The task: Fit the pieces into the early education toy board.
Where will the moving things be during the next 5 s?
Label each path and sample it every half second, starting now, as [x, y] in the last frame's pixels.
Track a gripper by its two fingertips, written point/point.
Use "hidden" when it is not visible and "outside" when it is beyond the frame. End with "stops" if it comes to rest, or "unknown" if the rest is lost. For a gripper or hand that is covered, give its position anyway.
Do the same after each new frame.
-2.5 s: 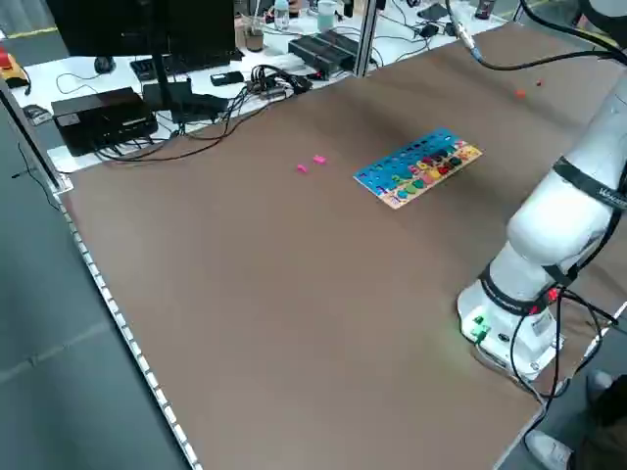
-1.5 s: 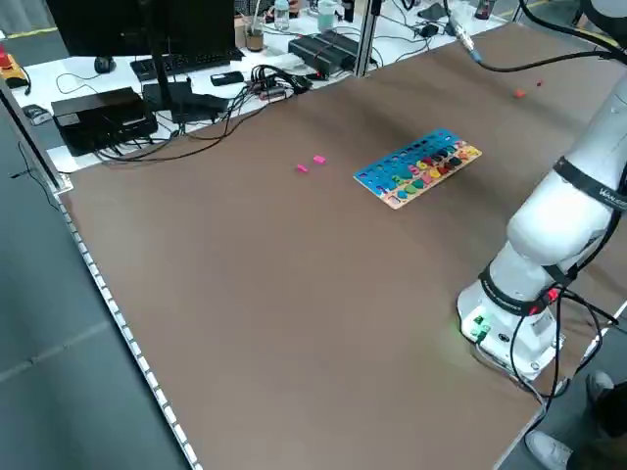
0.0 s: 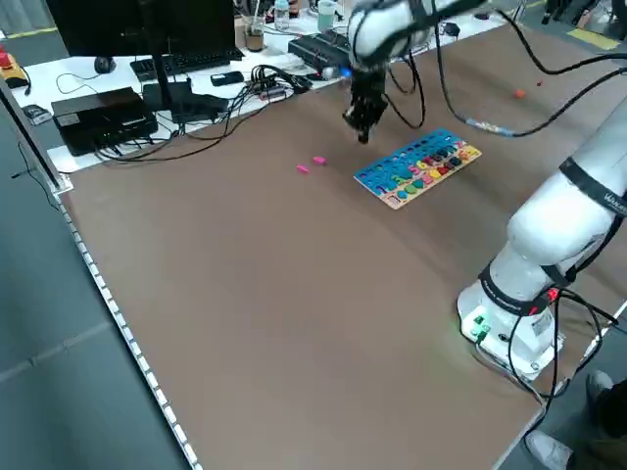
blue toy puzzle board: [418, 166] [418, 166] [418, 166] [419, 166] [420, 166] [421, 166] [426, 162] [435, 157] [442, 152] [449, 147] [456, 143]
robot gripper: [362, 143]/[365, 141] [363, 160]/[367, 158] [365, 178]/[368, 176] [366, 189]/[370, 187] [368, 190]/[372, 188] [370, 191]/[374, 189] [377, 189]/[381, 187] [388, 183]/[392, 181] [397, 178]/[401, 176] [405, 173]/[409, 171] [413, 168]/[417, 166]

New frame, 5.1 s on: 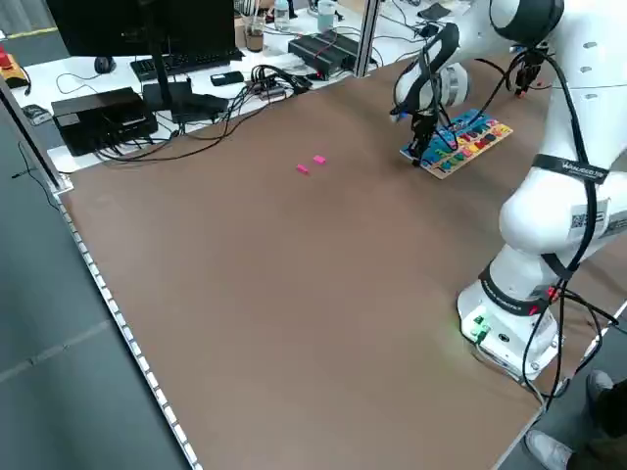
blue toy puzzle board: [458, 142] [464, 139] [472, 137] [479, 133] [487, 128] stops
robot gripper: [414, 166]/[418, 164] [424, 164]/[428, 162] [436, 161]/[440, 159] [447, 158]/[451, 156] [458, 154]/[461, 153] [441, 134]/[446, 133] [425, 115]/[431, 113] [404, 98]/[411, 94] [362, 90]/[376, 82] [331, 95]/[351, 85] [309, 107]/[331, 97]

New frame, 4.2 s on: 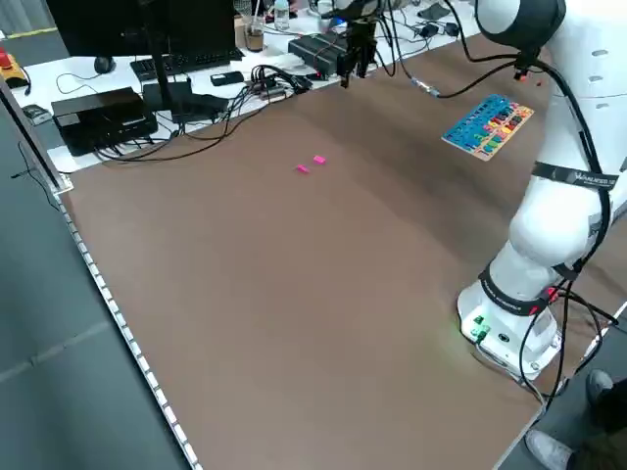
robot gripper: [345, 87]/[362, 77] [323, 100]/[343, 90] [304, 114]/[326, 105] [300, 138]/[321, 128] [296, 161]/[316, 151] [297, 168]/[314, 160] [299, 172]/[312, 165] [301, 174]/[310, 168] [303, 176]/[307, 171] stops

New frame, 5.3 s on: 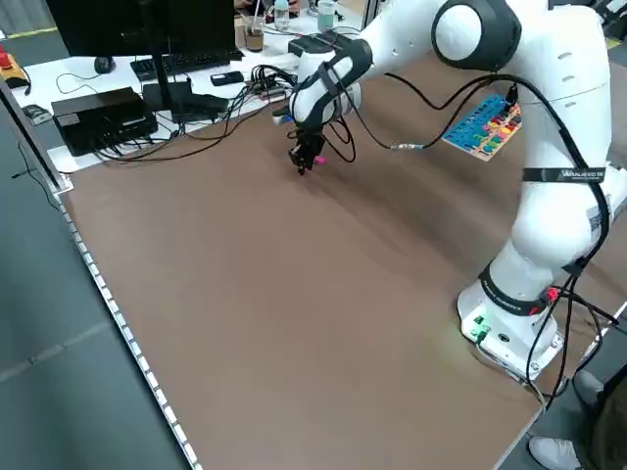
small narrow pink piece: [302, 170] [303, 166] [304, 161] [310, 153] [337, 131] [363, 108] [389, 97] [413, 101] [437, 105] [460, 109] [467, 113]
robot gripper: [301, 175]/[305, 170] [301, 170]/[306, 165] [302, 165]/[307, 161] [308, 156]/[313, 152] [335, 133]/[340, 131] [362, 111]/[368, 110] [388, 99]/[394, 99] [412, 103]/[418, 103] [437, 106]/[441, 107] [459, 110]/[464, 111] [466, 114]/[471, 115]

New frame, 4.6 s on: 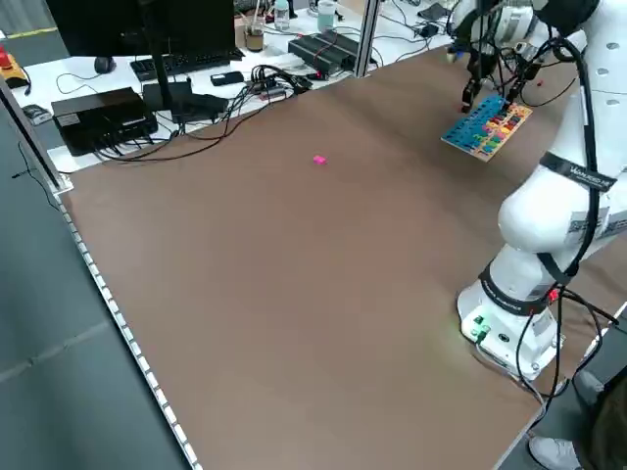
small narrow pink piece: [464, 110] [468, 114] [471, 118] [474, 119] [477, 119] [478, 123] [479, 127] [477, 130] [474, 133] [471, 136] [471, 138]
robot gripper: [463, 111]/[468, 112] [467, 115]/[472, 116] [471, 119]/[475, 120] [473, 120]/[478, 121] [476, 120]/[481, 121] [477, 124]/[482, 125] [478, 128]/[483, 129] [476, 131]/[481, 132] [473, 134]/[478, 135] [470, 137]/[475, 138] [470, 139]/[475, 140]

